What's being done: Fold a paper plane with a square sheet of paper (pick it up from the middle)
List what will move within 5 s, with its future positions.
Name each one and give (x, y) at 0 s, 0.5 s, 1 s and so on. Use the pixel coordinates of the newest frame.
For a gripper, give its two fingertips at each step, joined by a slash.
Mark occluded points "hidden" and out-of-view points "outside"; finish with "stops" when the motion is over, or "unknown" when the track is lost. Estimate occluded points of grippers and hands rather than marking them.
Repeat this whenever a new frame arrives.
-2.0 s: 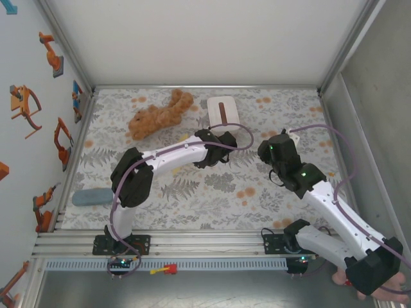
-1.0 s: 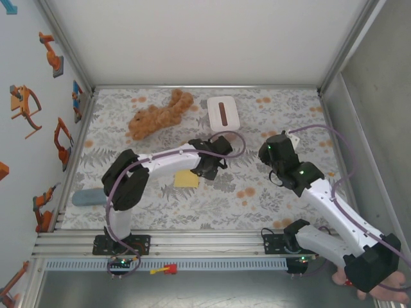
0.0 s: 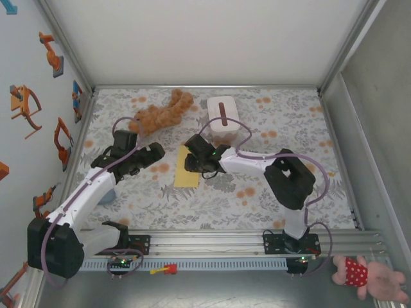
yellow sheet of paper: (187, 166) (194, 170) (201, 173) stops
robot's left gripper: (142, 162)/(161, 153) (149, 166)/(166, 156) (164, 170)/(181, 161) (176, 180)/(190, 172) (184, 183)/(191, 178) (187, 186)/(192, 184) (188, 188)/(193, 185) (188, 188)/(194, 186) (193, 185)/(198, 183) (192, 182)/(196, 179) (192, 180)/(195, 178)
robot's right gripper: (188, 165)/(195, 166) (189, 171)/(196, 171) (201, 175)/(208, 174) (205, 172)/(211, 173) stops

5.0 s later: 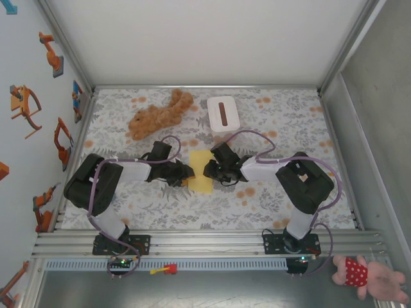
robot's left gripper: (192, 180)/(195, 178) (193, 179)/(194, 179) (193, 177)/(193, 177) (194, 171)/(194, 171) (194, 173)/(194, 173) (195, 172)/(195, 172) (193, 173)/(195, 172) (192, 164)/(195, 162) (195, 170)/(197, 169) stops
robot's right gripper: (206, 173)/(211, 175) (207, 173)/(214, 175) (205, 166)/(217, 166) (197, 179)/(210, 169) (196, 187)/(206, 175) (202, 183)/(206, 176) (201, 180)/(201, 180) (198, 189)/(198, 189) (198, 190)/(198, 190) (202, 184)/(202, 184) (204, 185)/(204, 185)

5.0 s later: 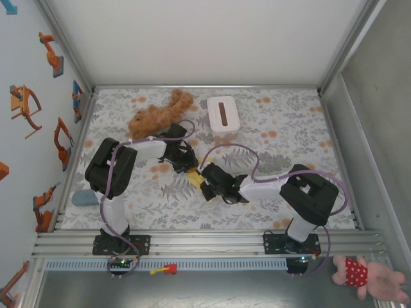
robot's left gripper: (197, 170)/(198, 169) (197, 170)/(198, 169) (197, 170)/(198, 169) (190, 165)/(194, 163) (183, 174)/(184, 172) (190, 178)/(191, 177) (193, 180)/(194, 178) (192, 181)/(194, 180) (193, 181)/(194, 180) (189, 167)/(191, 165) (190, 168)/(192, 167)

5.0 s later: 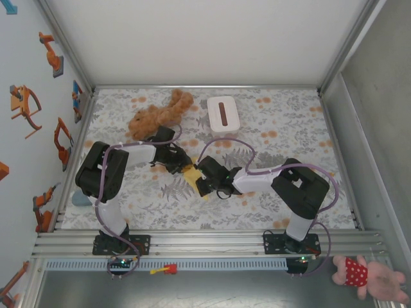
robot's left gripper: (190, 168)/(192, 167) (191, 169)/(193, 167) (191, 168)/(193, 167) (188, 166)/(190, 164) (196, 180)/(197, 179) stops
robot's right gripper: (199, 185)/(199, 184) (200, 184)/(200, 184) (200, 184)/(200, 184) (200, 185)/(200, 185) (200, 185)/(200, 185) (200, 184)/(200, 184) (200, 184)/(200, 184) (207, 180)/(214, 179) (202, 185)/(202, 185) (200, 190)/(200, 190) (198, 191)/(198, 191)

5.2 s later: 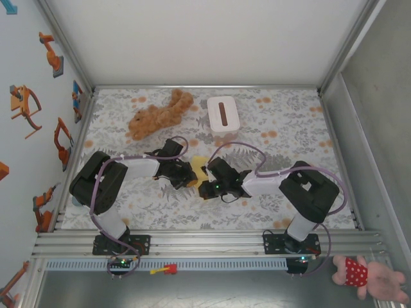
robot's right gripper: (199, 193)/(199, 193) (200, 197)/(200, 197) (202, 200)/(202, 200) (204, 195)/(204, 195) (201, 188)/(201, 188) (201, 191)/(201, 191) (203, 193)/(203, 193) (204, 196)/(204, 196) (204, 198)/(204, 197) (205, 200)/(206, 200) (207, 191)/(207, 191)

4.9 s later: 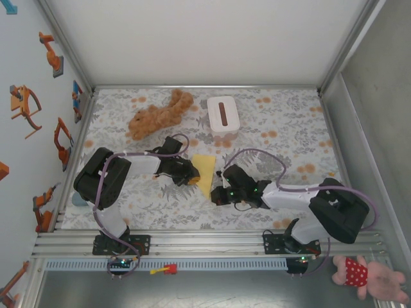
robot's left gripper: (198, 180)/(199, 179) (198, 180)/(200, 179) (200, 175)/(202, 174) (202, 183)/(203, 182) (201, 182)/(202, 181) (189, 169)/(190, 168) (180, 160)/(183, 157) (182, 174)/(189, 168) (189, 176)/(194, 172) (193, 178)/(198, 174) (198, 175)/(202, 172)
robot's right gripper: (211, 198)/(211, 198) (204, 192)/(204, 192) (205, 193)/(205, 193) (205, 193)/(205, 193) (206, 194)/(206, 194) (208, 195)/(208, 195) (207, 185)/(208, 185) (209, 184)/(211, 184) stops

